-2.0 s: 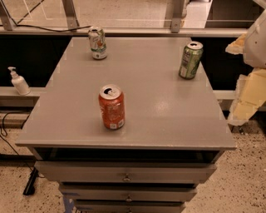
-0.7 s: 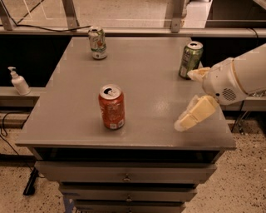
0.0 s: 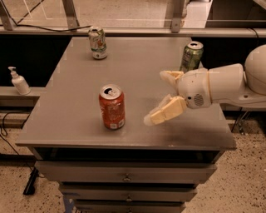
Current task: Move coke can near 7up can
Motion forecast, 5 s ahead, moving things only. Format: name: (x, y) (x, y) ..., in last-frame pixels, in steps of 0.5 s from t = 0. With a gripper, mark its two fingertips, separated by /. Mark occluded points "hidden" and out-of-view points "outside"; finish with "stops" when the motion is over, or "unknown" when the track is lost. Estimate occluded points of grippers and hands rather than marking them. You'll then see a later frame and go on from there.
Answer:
red coke can: (112, 107) (112, 107) (112, 107) (112, 107) (112, 107) (111, 105) (119, 91) (133, 80) (131, 80) (126, 71) (123, 61)
robot gripper: (146, 121)/(161, 74) (145, 121)/(160, 74) (135, 126)/(149, 77) (119, 134)/(134, 82) (102, 137)/(116, 88) (101, 123)/(109, 94) (110, 105)/(115, 83) (121, 92)/(129, 73) (119, 92)/(128, 73) (115, 83)/(122, 65) (114, 72)/(120, 55)

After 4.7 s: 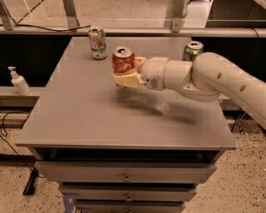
red coke can: (123, 67) (123, 58) (124, 52) (124, 47) (120, 42) (118, 44) (117, 46) (116, 48) (115, 48) (115, 49) (113, 50)
robot gripper: (114, 79)/(120, 61) (115, 69)/(120, 53) (115, 61)/(122, 47) (114, 54)/(122, 43) (110, 49)/(118, 40) (109, 51)/(117, 41) (107, 53)/(115, 43) (106, 54)/(113, 44) (102, 56)/(114, 43) (97, 60)/(117, 41) (97, 62)/(124, 40)

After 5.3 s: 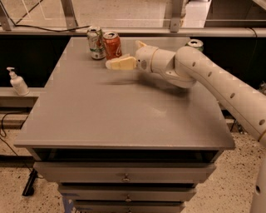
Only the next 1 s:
robot gripper: (106, 65)/(136, 42) (126, 70)/(160, 46) (148, 74)/(185, 48)

